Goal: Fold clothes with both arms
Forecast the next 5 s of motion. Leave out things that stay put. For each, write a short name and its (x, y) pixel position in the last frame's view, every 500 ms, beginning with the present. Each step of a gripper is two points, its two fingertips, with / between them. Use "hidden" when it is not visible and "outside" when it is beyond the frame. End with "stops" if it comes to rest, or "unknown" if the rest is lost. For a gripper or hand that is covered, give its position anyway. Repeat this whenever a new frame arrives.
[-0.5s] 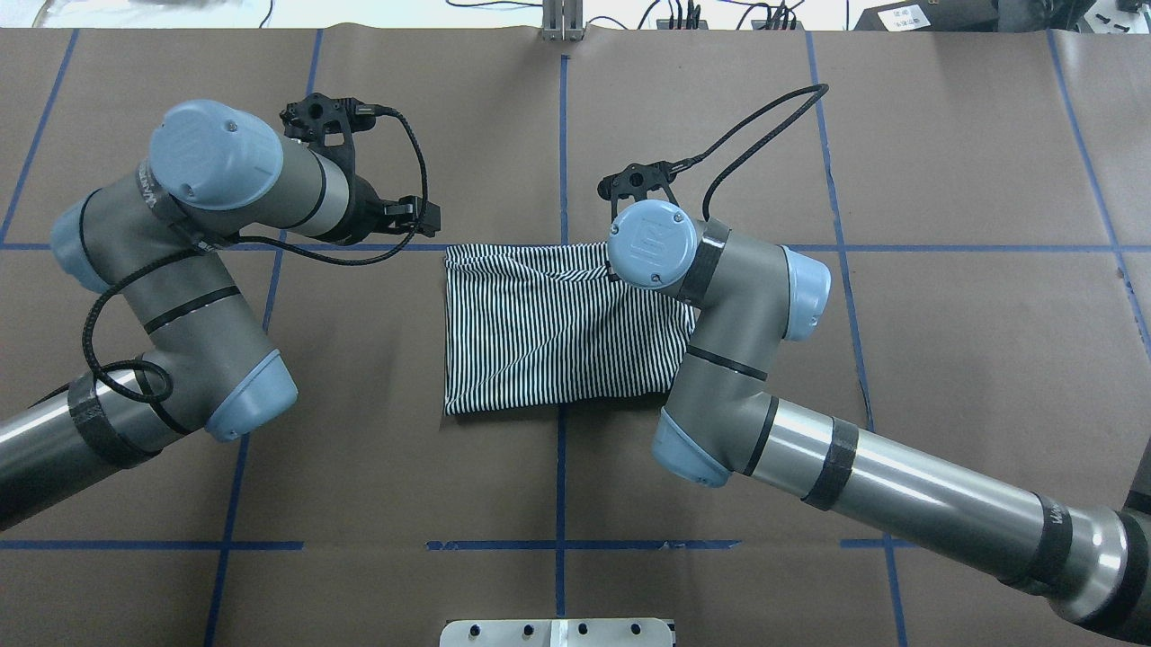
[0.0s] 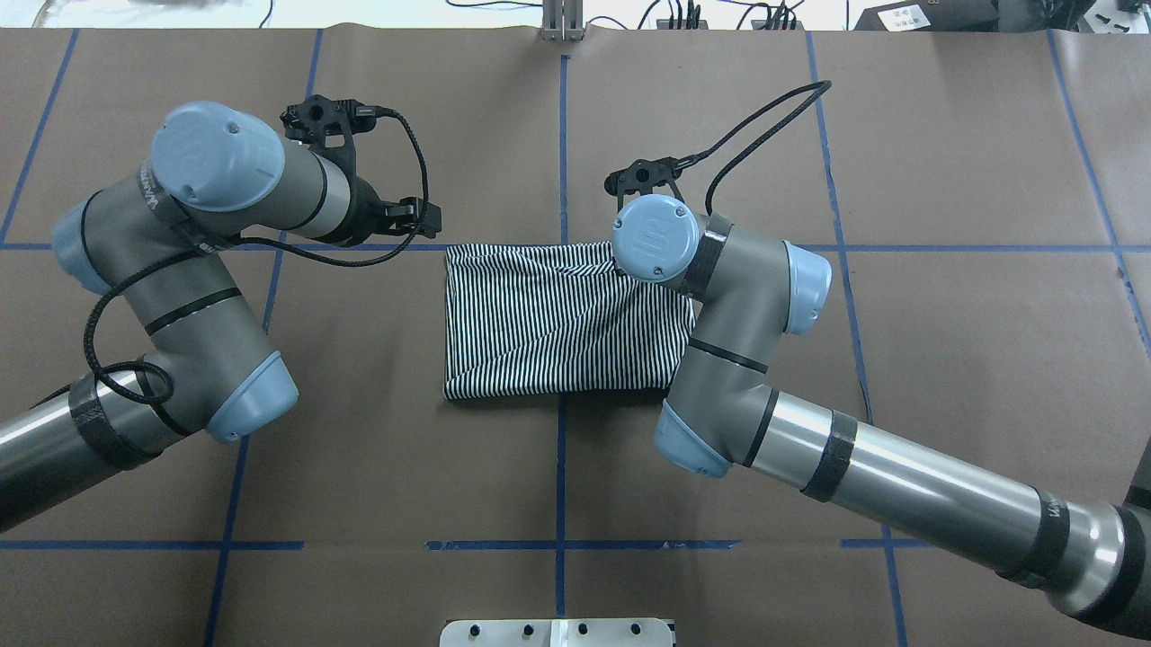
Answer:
robot's left gripper: (366, 234)/(432, 230) (376, 247)/(441, 241) (429, 264)/(486, 248) (458, 259)/(504, 241) (470, 266)/(510, 250) (488, 259)/(492, 258) (478, 252)/(479, 251) (398, 228)/(433, 226) (232, 190)/(305, 206) outside/(51, 197) outside
robot's right gripper: (663, 259)/(663, 258) (630, 234)/(674, 225) (628, 206)/(695, 195) (637, 208)/(704, 197) (644, 211)/(710, 199) (644, 211)/(711, 200) (645, 211)/(711, 200) (674, 195)/(742, 185) (855, 182)/(924, 157) (1147, 235)/outside outside

